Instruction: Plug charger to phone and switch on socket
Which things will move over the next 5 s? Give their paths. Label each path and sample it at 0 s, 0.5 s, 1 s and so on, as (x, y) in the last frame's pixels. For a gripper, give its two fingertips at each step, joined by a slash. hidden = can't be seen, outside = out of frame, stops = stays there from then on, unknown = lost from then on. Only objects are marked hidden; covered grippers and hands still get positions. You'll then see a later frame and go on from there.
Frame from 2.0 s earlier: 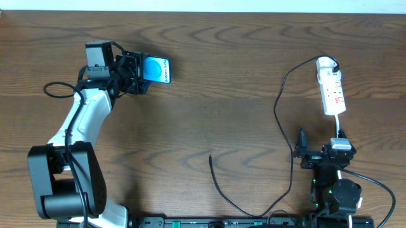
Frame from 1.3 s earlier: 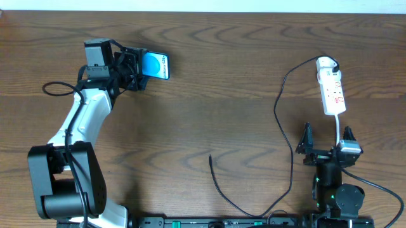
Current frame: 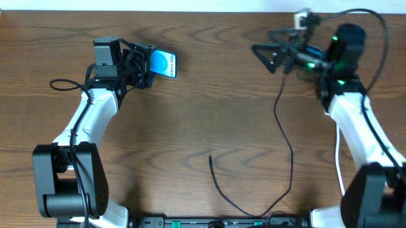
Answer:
blue-screen Galaxy phone: (155, 61) (167, 58) (180, 57) (184, 56) (185, 56) (185, 55) (188, 56) (192, 57) (195, 58) (197, 60) (198, 61)
robot's left gripper: (154, 69)/(155, 47) (166, 67)/(169, 45) (178, 64)/(183, 43) (182, 64)/(186, 44) (182, 65)/(187, 44) (183, 65)/(187, 44) (186, 66)/(189, 45) (191, 67)/(195, 46) (193, 68)/(196, 47) (196, 69)/(200, 48) (197, 69)/(201, 48)
robot's right gripper: (252, 48)/(265, 34) (223, 63)/(231, 47) (217, 61)/(231, 50) (193, 70)/(213, 57) (189, 77)/(204, 62) (189, 75)/(202, 60) (188, 71)/(202, 57) (188, 68)/(202, 57) (191, 65)/(202, 57) (192, 64)/(201, 58) (195, 62)/(198, 60)

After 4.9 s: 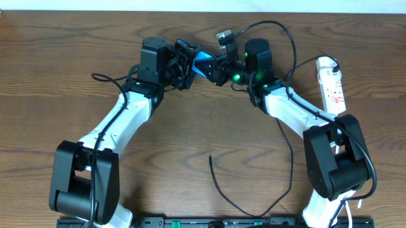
blue-screen Galaxy phone: (198, 61) (198, 61) (207, 58) (227, 48) (235, 40) (217, 33) (204, 38) (196, 42) (192, 44) (189, 46) (187, 47)
robot's left gripper: (197, 69)/(201, 48) (197, 69)/(201, 48) (197, 70)/(201, 45) (198, 63)/(201, 37) (190, 52)/(192, 27) (182, 49)/(183, 24) (182, 49)/(185, 25) (185, 50)/(188, 26) (185, 50)/(189, 26) (184, 46)/(186, 28) (182, 42)/(184, 31)
robot's right gripper: (194, 62)/(199, 59) (198, 60)/(198, 60) (199, 60)/(199, 60) (233, 44)/(233, 44) (238, 33)/(238, 33) (218, 34)/(218, 34) (205, 37)/(205, 37) (191, 43)/(191, 44) (190, 44)/(190, 45) (190, 45)/(190, 45) (185, 48)/(185, 48)

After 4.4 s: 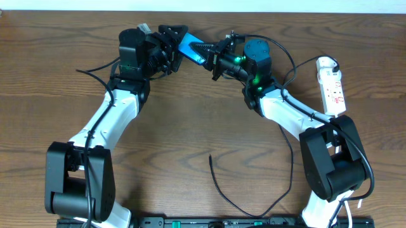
blue-screen Galaxy phone: (189, 46) (187, 47) (186, 47) (185, 48) (186, 49) (175, 46) (140, 42) (139, 45) (140, 48) stops
robot's left gripper: (184, 47)/(187, 27) (183, 42)/(184, 31) (181, 38)/(182, 33) (181, 36)/(181, 35) (181, 36)/(181, 35) (166, 33)/(166, 32) (129, 30)/(129, 29) (136, 36)/(136, 35) stops
robot's right gripper: (190, 45)/(190, 45) (186, 47)/(186, 48) (185, 47)/(185, 47) (186, 47)/(186, 47) (186, 35)/(184, 57) (187, 32)/(184, 59) (192, 37)/(197, 58) (193, 46)/(214, 60) (193, 77)/(222, 79) (191, 114)/(221, 112) (203, 155)/(230, 145)

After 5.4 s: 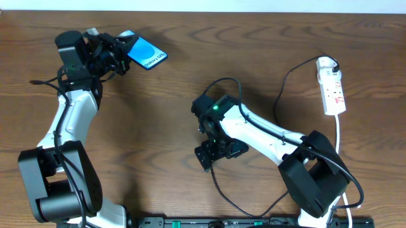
robot's right gripper: (205, 170)/(232, 157) (205, 167)/(231, 152) (205, 165)/(233, 152) (204, 179)/(231, 166) (201, 180)/(228, 168) (206, 168)/(220, 163) (213, 165)/(215, 165) (213, 165)/(215, 164) (212, 165)/(218, 163) (214, 162)/(216, 161) (215, 161)/(215, 161)

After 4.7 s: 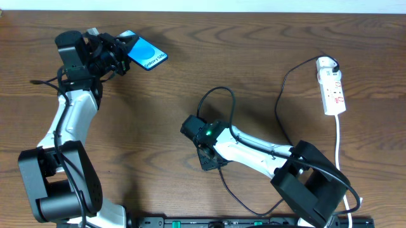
blue-screen Galaxy phone: (141, 50) (141, 51) (141, 51) (140, 46) (140, 41) (145, 42) (148, 44) (160, 44) (162, 39) (163, 34) (165, 32)
black charger cable: (293, 147) (294, 146) (293, 144) (289, 144) (281, 144) (276, 143) (275, 144) (275, 143) (272, 141) (269, 139) (267, 139)
robot's left gripper: (138, 38)/(137, 37) (138, 39)/(138, 37) (139, 39)/(138, 38) (137, 33)/(137, 32) (139, 26)/(139, 25) (148, 24)/(148, 23) (153, 26)/(153, 25) (167, 27)/(167, 27) (163, 17)/(164, 17) (170, 15)/(171, 15) (169, 14)/(170, 14)
robot's right gripper: (215, 161)/(215, 161) (218, 157)/(218, 157) (222, 135)/(222, 135) (201, 108)/(201, 108) (193, 98)/(193, 98) (192, 93)/(192, 93) (192, 99)/(192, 99) (190, 93)/(190, 93) (189, 86)/(189, 86) (188, 80)/(188, 80) (188, 79)/(188, 79)

